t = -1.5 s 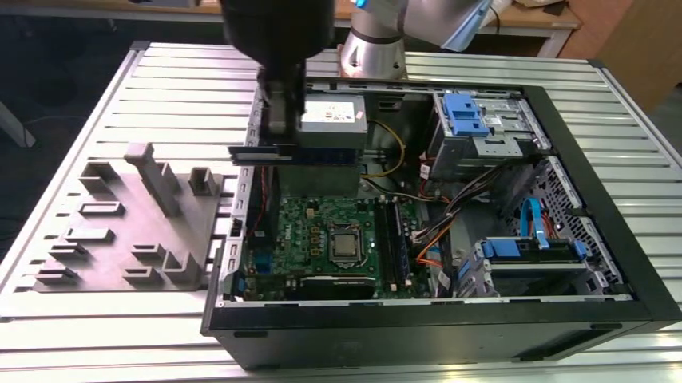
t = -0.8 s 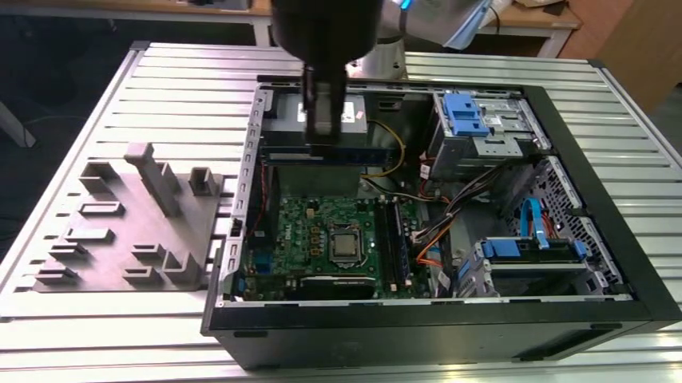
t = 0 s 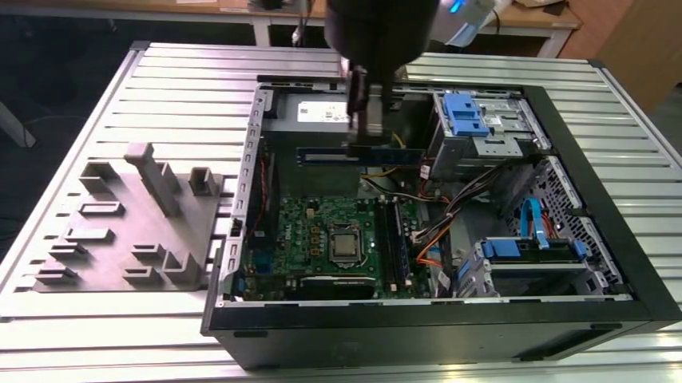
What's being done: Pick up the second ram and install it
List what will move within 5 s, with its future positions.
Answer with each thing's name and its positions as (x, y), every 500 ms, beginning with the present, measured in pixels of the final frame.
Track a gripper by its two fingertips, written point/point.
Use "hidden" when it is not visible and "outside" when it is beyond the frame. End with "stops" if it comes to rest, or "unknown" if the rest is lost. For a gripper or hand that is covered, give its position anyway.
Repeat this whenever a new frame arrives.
blue RAM stick: (360, 156) (370, 161) (379, 165) (389, 169) (387, 173) (385, 175) (384, 177) (383, 180) stops
gripper: (357, 161)/(357, 161) (376, 163)/(376, 163) (386, 168)/(386, 168) (388, 172)/(388, 172) (386, 176)/(386, 176) (385, 179)/(385, 179) (383, 180)/(383, 180) (381, 183)/(381, 183) (379, 186)/(379, 186) stops

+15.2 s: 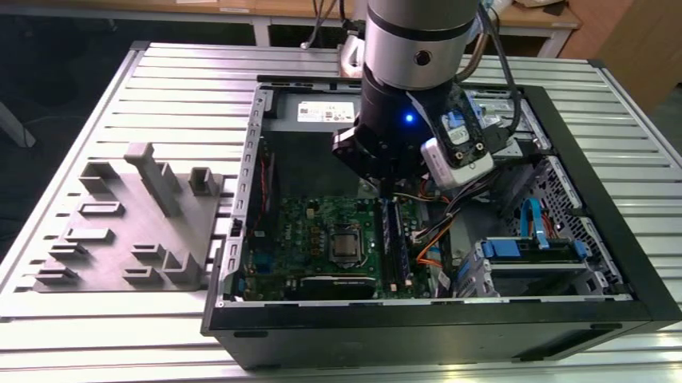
blue RAM stick: (385, 198) (385, 200) (385, 202) (387, 205) (388, 208) (390, 211) (390, 211) (389, 214) (388, 218) (391, 221) (395, 222)
gripper: (388, 198)/(388, 198) (387, 199)/(387, 199) (387, 201)/(387, 201) (386, 204)/(386, 204) (389, 207)/(389, 207) (392, 208)/(392, 208) (392, 209)/(392, 209) (391, 212)/(391, 212) (391, 216)/(391, 216) (394, 217)/(394, 217) (397, 218)/(397, 218)

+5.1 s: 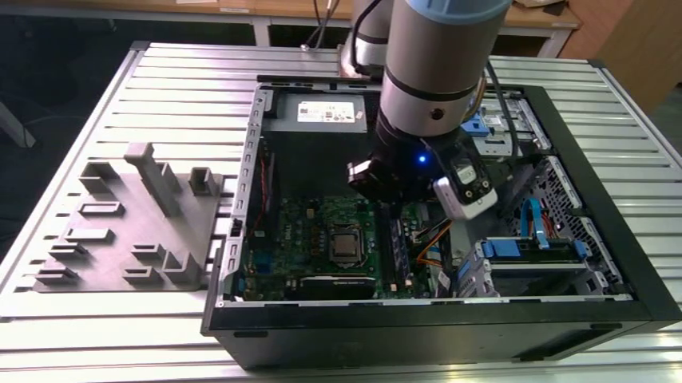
blue RAM stick: (396, 222) (397, 225) (397, 227) (397, 229) (397, 231) (397, 232) stops
gripper: (398, 219)/(398, 219) (398, 221)/(398, 221) (398, 224)/(398, 224) (397, 227)/(397, 227) (397, 228)/(397, 228) stops

